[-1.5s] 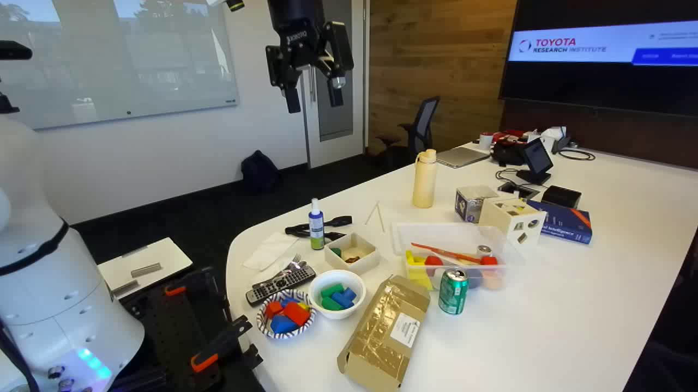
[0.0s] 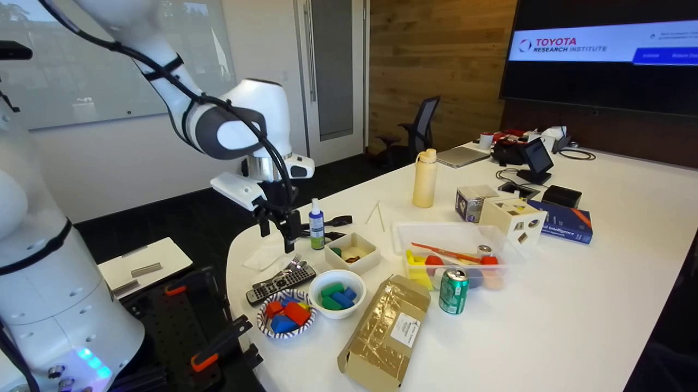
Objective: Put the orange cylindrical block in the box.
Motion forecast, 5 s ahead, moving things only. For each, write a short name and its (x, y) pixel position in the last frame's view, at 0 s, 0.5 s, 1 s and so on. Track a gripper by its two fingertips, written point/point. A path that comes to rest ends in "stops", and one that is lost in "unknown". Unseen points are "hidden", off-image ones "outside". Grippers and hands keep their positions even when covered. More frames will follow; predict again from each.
orange cylindrical block: (296, 314) (296, 314) (296, 314) (296, 314) (296, 314) (295, 314) (294, 313) (294, 311) (306, 294) (322, 263) (332, 244)
gripper: (290, 251)/(267, 237) (291, 291)/(270, 274) (290, 311)/(270, 292) (289, 318)/(269, 298) (299, 315)/(280, 296) (305, 319)/(285, 300) (304, 323)/(285, 305) (302, 323)/(288, 308) (314, 310)/(299, 297) (331, 265)/(316, 257) (342, 248)/(327, 242)

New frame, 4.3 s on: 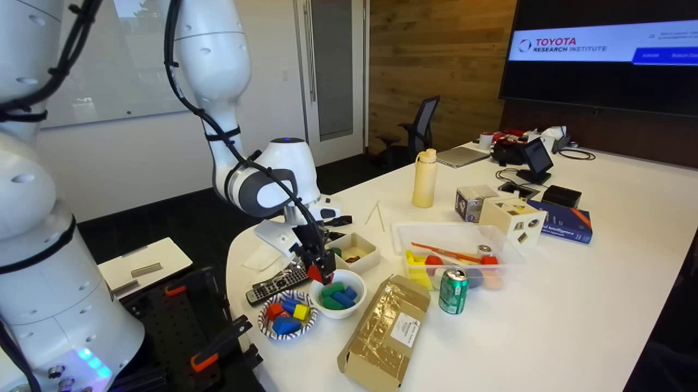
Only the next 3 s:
orange cylindrical block: (317, 274) (327, 251) (336, 240) (343, 240) (346, 243) (348, 247) (350, 249)
gripper: (327, 283)/(311, 273) (336, 255)/(321, 247) (345, 245)/(331, 238) (353, 246)/(339, 240) (358, 244)/(342, 237) (362, 241)/(344, 232) (353, 224)/(333, 217)

